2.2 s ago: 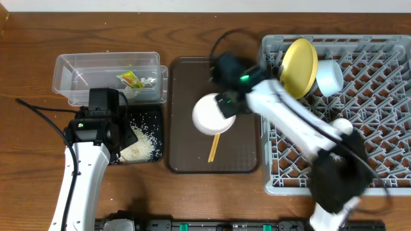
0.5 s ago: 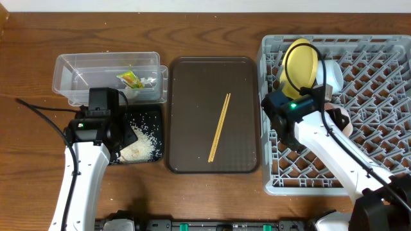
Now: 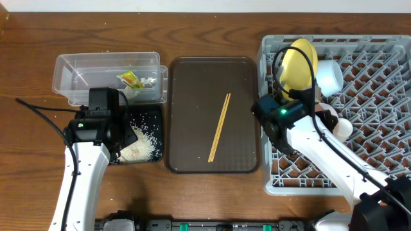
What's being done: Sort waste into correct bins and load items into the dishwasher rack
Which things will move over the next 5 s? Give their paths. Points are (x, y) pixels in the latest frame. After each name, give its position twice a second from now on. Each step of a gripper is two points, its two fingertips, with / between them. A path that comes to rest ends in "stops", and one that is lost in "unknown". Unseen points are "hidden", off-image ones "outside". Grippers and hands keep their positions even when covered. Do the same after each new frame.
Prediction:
white bowl: (323, 120) (327, 121) (331, 119) (326, 118) hidden hidden (301, 139) stops
wooden chopstick: (218, 128) (218, 128) (218, 128) (218, 128) (218, 128) (218, 128) (218, 128) (218, 128) (216, 127) (212, 126) (209, 126)
robot's right gripper: (335, 120)/(335, 120) (339, 121)/(339, 121) (346, 119)/(346, 119) (337, 119)/(337, 119) (311, 133)/(326, 133) (273, 103)/(299, 103) (222, 118)/(237, 115) (221, 128)/(233, 127) (222, 128)/(234, 128) (218, 118)/(230, 118) (220, 126)/(225, 126)

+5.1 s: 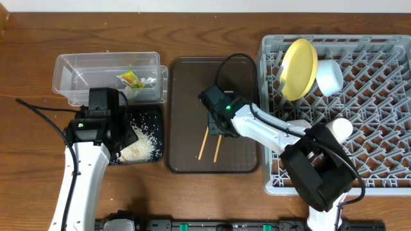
wooden chopstick: (222, 128) (244, 125) (275, 119) (275, 125) stops
wooden chopstick: (209, 126) (192, 130) (188, 133) (188, 133) (188, 133) (194, 133) (212, 123) (263, 95) (273, 113) (273, 117) (273, 117)
robot's left gripper: (108, 146)/(127, 135) (108, 146)/(127, 135) (108, 146)/(127, 135) (108, 146)/(127, 135) (103, 148)/(121, 137) (103, 148)/(121, 137) (103, 148)/(121, 137) (103, 147)/(122, 135) (105, 144)/(125, 132) (119, 153)/(146, 145) (111, 154)/(142, 148)
robot's right gripper: (222, 127)/(224, 127) (237, 120)/(237, 120) (281, 113)/(281, 113) (267, 100)/(279, 100) (205, 118)/(220, 111) (190, 141)/(201, 134) (211, 127)/(211, 127) (273, 103)/(273, 103) (272, 109)/(285, 109) (276, 108)/(304, 108) (286, 130)/(321, 130)

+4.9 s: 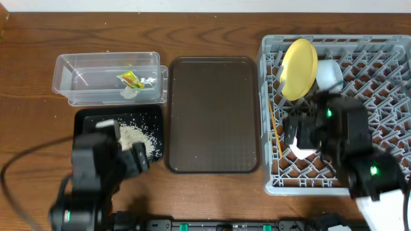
robot's left gripper: (113, 153)/(144, 146) (108, 157)/(141, 151) (108, 157)/(141, 151) (108, 158)/(141, 152) (108, 158)/(141, 152) (108, 158)/(141, 152) (108, 158)/(141, 152) (111, 149)/(141, 144) (114, 133)/(143, 130) stops
robot's right gripper: (284, 124)/(319, 124) (289, 138)/(324, 138) (291, 135)/(327, 134) (307, 126)/(344, 125) (298, 132)/(333, 129) stops

